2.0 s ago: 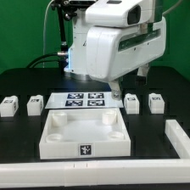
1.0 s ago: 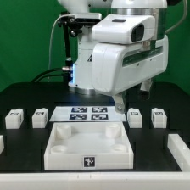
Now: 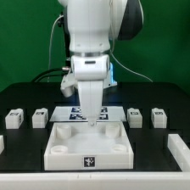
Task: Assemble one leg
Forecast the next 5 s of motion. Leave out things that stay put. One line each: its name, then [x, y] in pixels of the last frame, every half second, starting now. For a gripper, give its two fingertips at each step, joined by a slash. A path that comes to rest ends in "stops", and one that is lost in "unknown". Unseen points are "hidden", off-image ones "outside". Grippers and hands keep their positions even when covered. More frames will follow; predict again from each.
white square tabletop: [89, 146] [89, 146] [88, 146] [91, 146] [111, 152] [134, 157] [137, 157] stops
gripper: [91, 127]/[91, 115] [88, 136]/[88, 124] [88, 130]/[88, 129] [88, 130]/[88, 129] [111, 136]/[111, 135] [129, 141]/[129, 140] [130, 144]/[128, 137] [131, 148]/[127, 134] [132, 137]/[131, 124] [148, 105]/[161, 96] [145, 106]/[167, 98]

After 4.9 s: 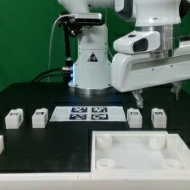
white table leg with tags: [159, 118] [159, 118] [159, 118] [159, 118] [159, 118] [159, 118] [159, 118] [159, 118] [158, 115] [156, 109] [153, 102]
gripper: [145, 106]/[167, 98] [145, 106]/[167, 98] [145, 106]/[168, 99] [154, 105]/[180, 101] [153, 105]/[179, 100] [152, 112]/[178, 110] [153, 112]/[179, 112] [150, 113]/[175, 113] [152, 114]/[172, 114] [156, 114]/[168, 114] [154, 107]/[166, 107]

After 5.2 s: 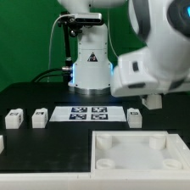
white table leg with tags: [152, 99] [152, 98] [159, 92] [166, 92] [170, 108] [175, 130] [177, 140] [176, 143] [176, 145] stops
gripper: [146, 94]/[158, 93] [144, 93]/[158, 91] [155, 77]/[172, 75] [153, 80]/[170, 78] [151, 102]/[169, 100] [165, 124]/[182, 122] [165, 128]/[182, 125] [164, 130]/[180, 127] [164, 133]/[180, 131] [157, 135]/[188, 131] [154, 135]/outside

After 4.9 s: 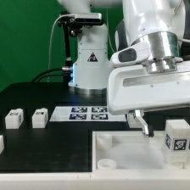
gripper: [154, 135]/outside [153, 137]/outside [154, 127]/outside [150, 136]/[188, 129] [158, 137]/[180, 135] [166, 135]/[183, 138] [177, 134]/[185, 140] [163, 132]/outside [157, 136]/outside [162, 138]/[188, 137] [168, 136]/[185, 139]

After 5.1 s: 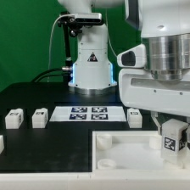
gripper: [168, 136]/[184, 140] [173, 136]/[180, 143] [163, 134]/outside [154, 138]/outside [157, 140]/[187, 138] [167, 137]/[182, 141] [175, 136]/[181, 143] [160, 135]/outside [153, 138]/outside [157, 140]/[188, 140] [164, 138]/[181, 142]

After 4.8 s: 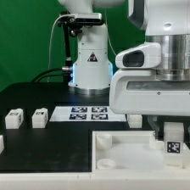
gripper: [164, 139]/[183, 141] [164, 137]/[174, 145] [168, 134]/[173, 146] [158, 134]/outside [152, 138]/outside [162, 137]/[181, 140] [160, 138]/[175, 144] [165, 134]/[168, 143] [158, 131]/[176, 149] [158, 136]/outside [153, 145]/outside

